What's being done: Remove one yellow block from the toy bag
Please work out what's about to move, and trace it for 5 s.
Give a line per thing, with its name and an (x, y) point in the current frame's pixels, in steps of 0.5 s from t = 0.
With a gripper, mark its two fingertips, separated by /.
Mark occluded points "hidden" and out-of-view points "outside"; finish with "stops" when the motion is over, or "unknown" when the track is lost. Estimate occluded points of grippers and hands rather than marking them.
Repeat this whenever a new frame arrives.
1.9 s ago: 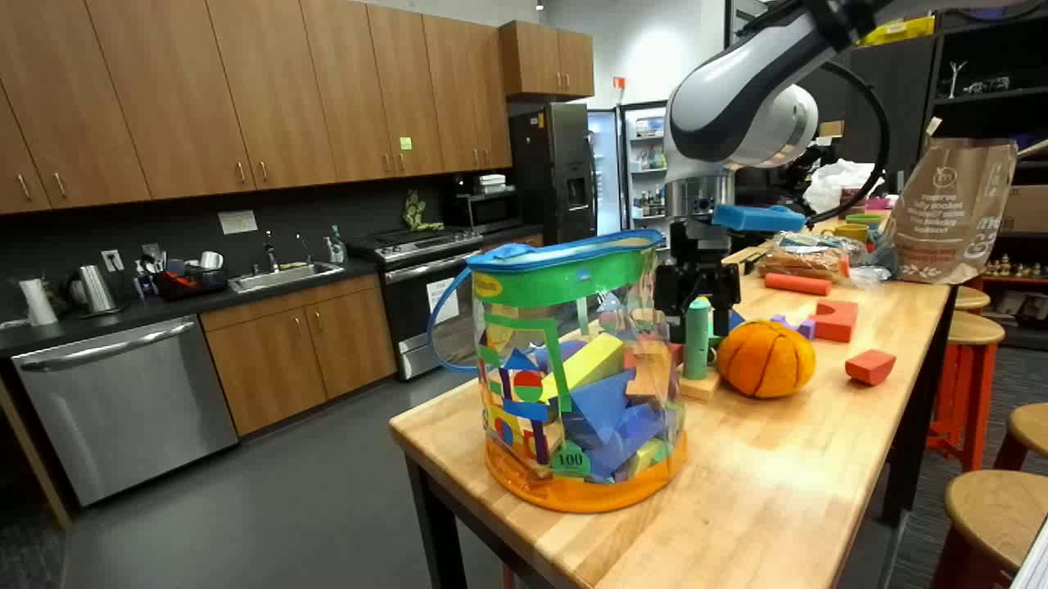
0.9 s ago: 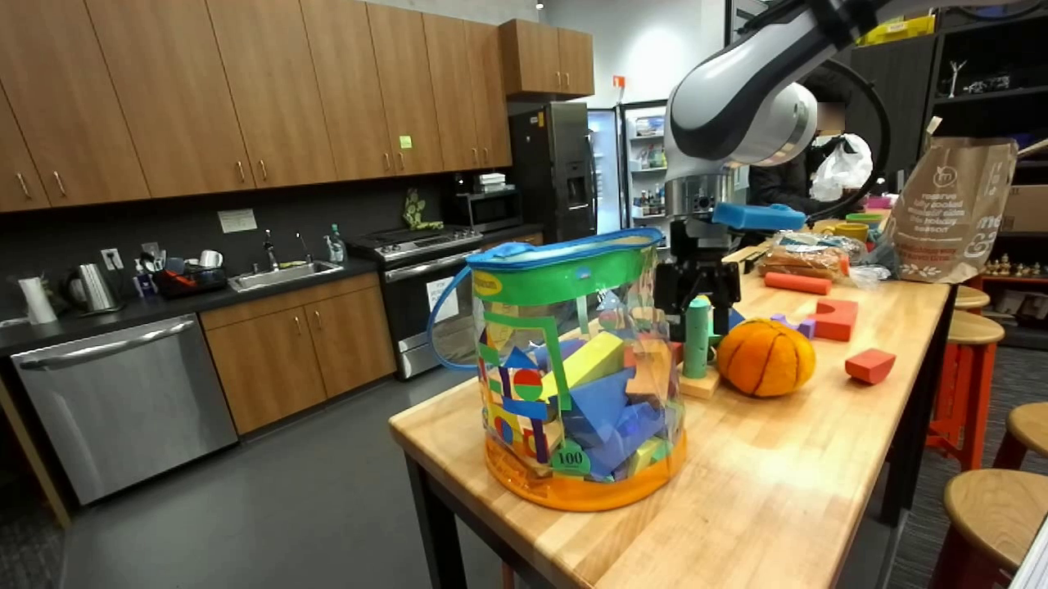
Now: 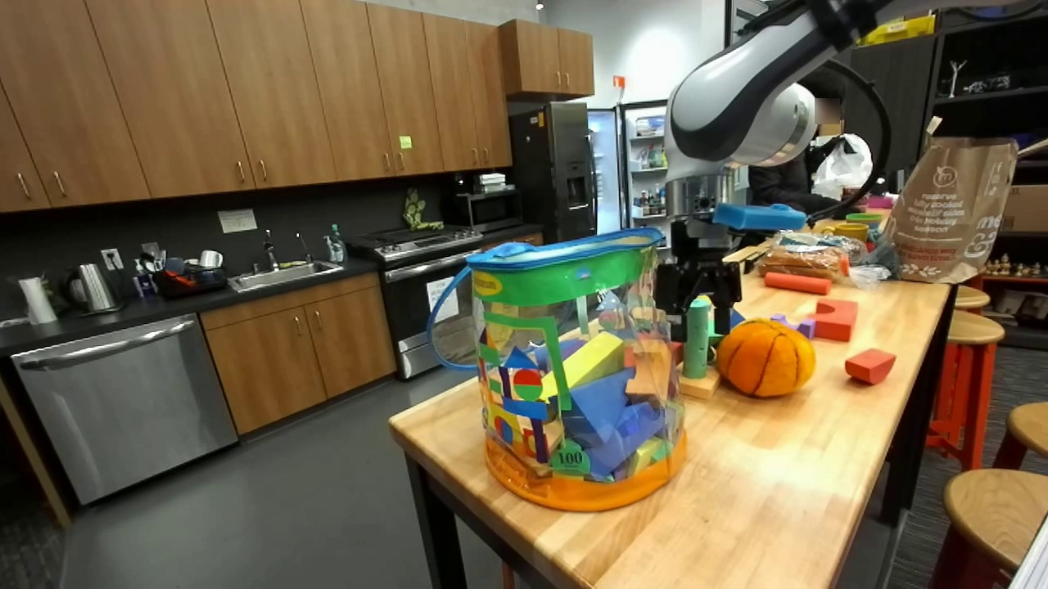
gripper: (721, 337)/(682, 344) (725, 296)/(687, 306) (727, 220)/(685, 230) (693, 156)/(650, 171) (613, 164)/(574, 186) (590, 250)/(556, 276) (621, 295)/(587, 317) (619, 304)/(579, 318) (609, 319)/(558, 327) (610, 346)/(552, 353) (628, 327)/(571, 336)

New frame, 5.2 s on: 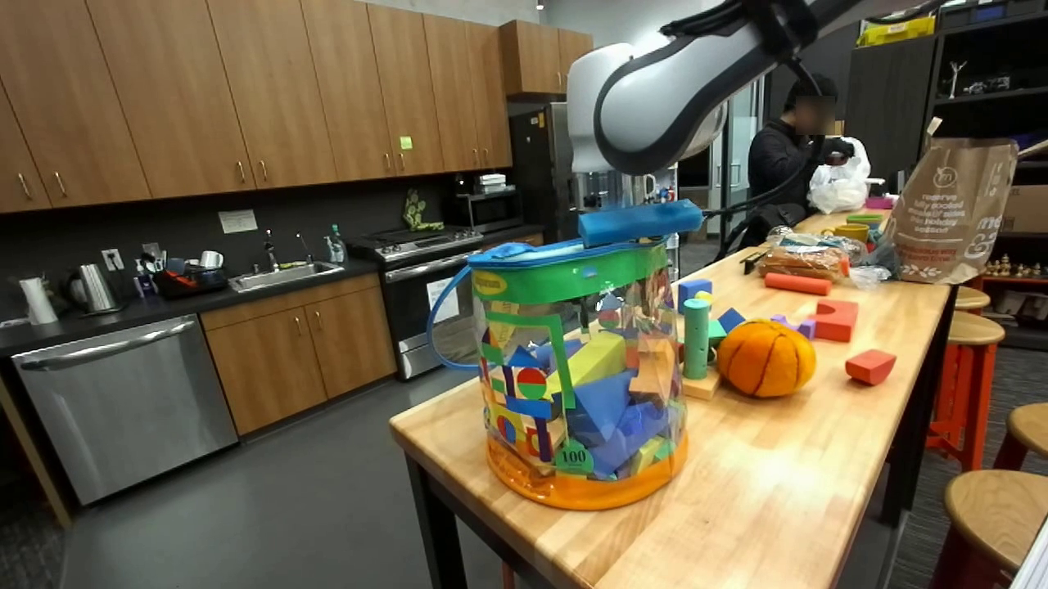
yellow triangular block: (589, 365) (593, 363) (593, 365) (582, 370) (567, 375) stops
clear plastic toy bag: (580, 371) (583, 371) (583, 373) (574, 375) (563, 380) stops
gripper: (644, 316)/(587, 326) (655, 321)/(597, 333) (634, 335)/(576, 348) (619, 351)/(562, 362) (606, 354)/(568, 362) (596, 349)/(577, 352) (585, 324)/(584, 324) (589, 297)/(581, 298) (597, 296)/(572, 301) (604, 315)/(553, 324) (602, 350)/(548, 362)

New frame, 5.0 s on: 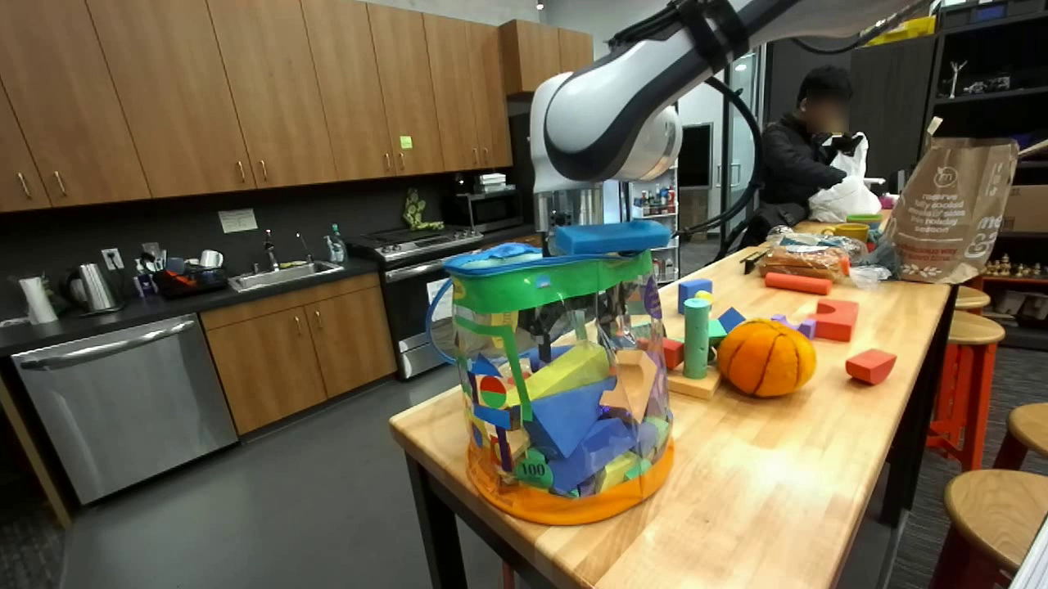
yellow triangular block: (563, 373) (563, 373) (565, 373) (563, 374) (563, 360) (565, 327) (564, 276) (564, 225) (575, 193) (613, 195) (662, 219)
gripper: (602, 350)/(548, 362) (609, 354)/(555, 367) (599, 356)/(559, 365) (583, 350)/(564, 354) (570, 334)/(565, 335) (573, 292)/(571, 292) (579, 228)/(577, 229) (573, 179)/(571, 179) (586, 156)/(584, 157) (630, 163)/(628, 163) (684, 192)/(682, 191)

